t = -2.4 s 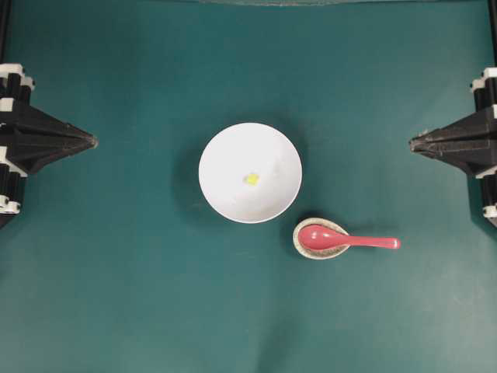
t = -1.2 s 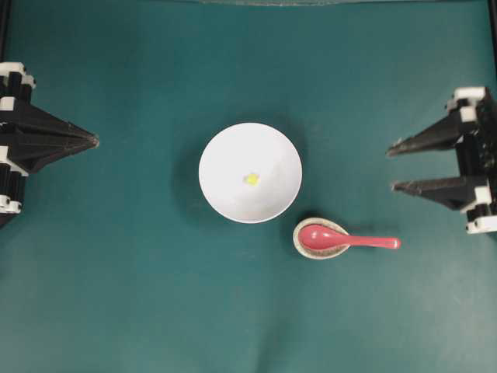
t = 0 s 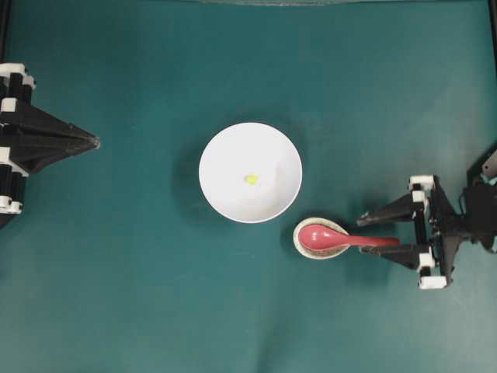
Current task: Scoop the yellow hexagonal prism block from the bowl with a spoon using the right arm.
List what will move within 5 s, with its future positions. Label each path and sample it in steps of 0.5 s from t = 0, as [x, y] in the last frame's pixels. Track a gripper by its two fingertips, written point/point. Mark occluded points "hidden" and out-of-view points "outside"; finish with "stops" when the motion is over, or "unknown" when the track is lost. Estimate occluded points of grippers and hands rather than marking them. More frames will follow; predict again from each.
red spoon: [343, 239] [343, 239] [343, 239] [343, 239] [342, 237] [343, 232] [345, 226] [335, 190] [316, 172] [312, 166] [306, 175]
robot's right gripper: [370, 256]/[366, 210] [367, 258]/[365, 215] [369, 258]/[367, 214] [368, 258]/[366, 215] [367, 253]/[365, 222] [365, 252]/[364, 225] [370, 240]/[369, 212] [360, 208]/[362, 179] [340, 186]/[342, 157] [336, 176]/[337, 148] [328, 180]/[327, 152]

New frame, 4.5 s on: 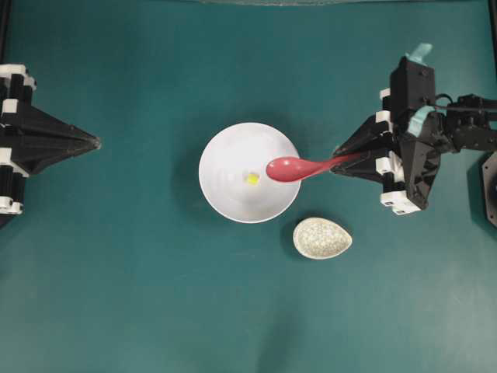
red spoon: [312, 166] [306, 175] [303, 169] [296, 172] [291, 176] [282, 177] [268, 173] [252, 169] [245, 159] [255, 154] [281, 161]
yellow hexagonal block: [252, 180] [252, 180] [252, 180] [252, 180] [251, 179] [245, 174] [242, 171] [249, 178] [252, 183] stops
robot's right gripper: [336, 176]/[337, 148] [328, 180]/[328, 152] [313, 177]/[315, 150] [304, 182]/[305, 155] [296, 184]/[298, 159] [289, 185]/[291, 159] [277, 181]/[280, 156] [267, 179]/[270, 154] [262, 172]/[265, 147] [280, 166]/[282, 138] [312, 175]/[318, 151]

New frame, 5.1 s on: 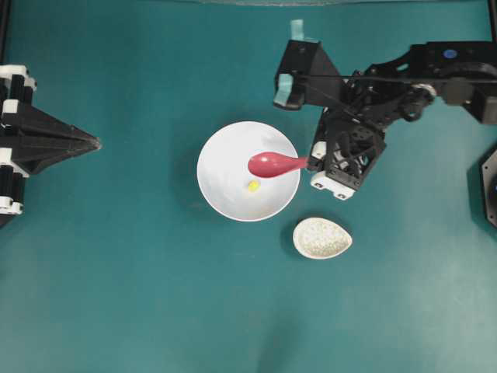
red spoon: [287, 163] [300, 163] [297, 166] [292, 168] [290, 171] [288, 174] [281, 173] [266, 166] [250, 158] [244, 149] [282, 167]
yellow hexagonal block: [253, 186] [253, 186] [253, 186] [253, 186] [253, 186] [253, 186] [251, 185] [248, 183] [244, 182] stops
robot's right gripper: [315, 178]/[322, 153] [321, 172]/[332, 147] [316, 176]/[326, 152] [311, 179]/[321, 156] [308, 180]/[318, 156] [305, 184]/[315, 160] [300, 186]/[310, 163] [281, 183]/[290, 162] [257, 172]/[266, 151] [266, 157]/[273, 139] [307, 169]/[315, 148]

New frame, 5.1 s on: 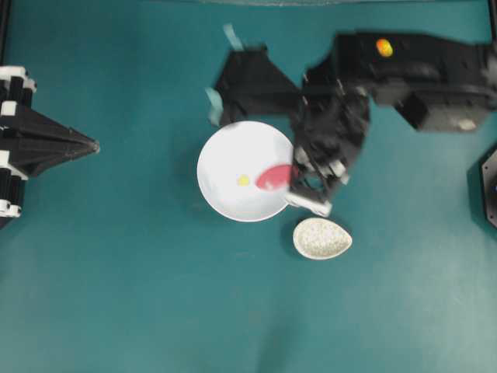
red spoon: [292, 173] [341, 205] [344, 210] [344, 212] [347, 232] [346, 238] [345, 240] [341, 239] stops
robot's left gripper: [89, 144]/[88, 153] [89, 139]/[89, 148] [90, 122]/[90, 131] [89, 122]/[89, 131] stops
robot's right gripper: [318, 180]/[326, 159] [359, 213]/[369, 194] [366, 222]/[375, 205] [363, 225]/[371, 209] [366, 247]/[374, 232] [365, 248]/[373, 233] [360, 254]/[375, 220] [352, 250]/[353, 207] [350, 258]/[338, 212] [374, 248]/[357, 203] [362, 254]/[353, 211]

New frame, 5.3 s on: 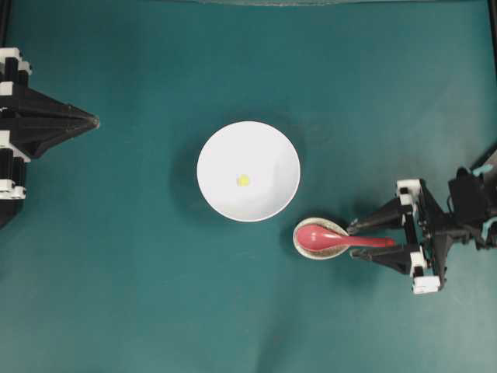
red spoon: [341, 239] [341, 239] [341, 239] [341, 239] [341, 239] [341, 239] [341, 239] [341, 239] [340, 240] [342, 240] [339, 221]
robot's right gripper: [362, 261]/[355, 218] [359, 262]/[358, 220] [361, 258]/[361, 217] [361, 257]/[361, 218] [362, 254]/[362, 220] [362, 255]/[363, 220] [362, 257]/[362, 222] [362, 257]/[362, 222] [362, 255]/[361, 224] [364, 253]/[364, 226] [362, 236]/[363, 209]

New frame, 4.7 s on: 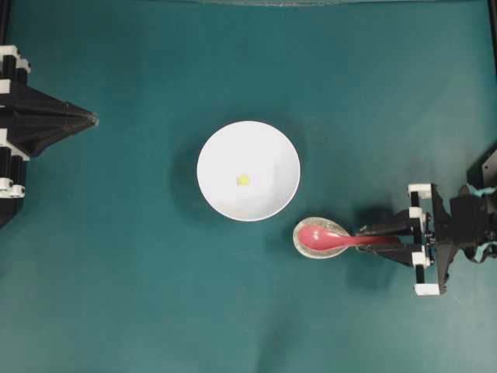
red spoon: [343, 239] [336, 211] [314, 182] [298, 164] [289, 154] [290, 160] [294, 172] [287, 173] [283, 174] [280, 175] [276, 175]
robot's right gripper: [366, 252]/[365, 225] [359, 227]/[361, 199] [335, 199]/[338, 170] [320, 177]/[323, 150] [309, 156]/[312, 132] [305, 159]/[311, 135] [298, 180]/[301, 152] [291, 182]/[294, 155] [283, 181]/[286, 155] [282, 184]/[286, 158] [272, 182]/[275, 157]

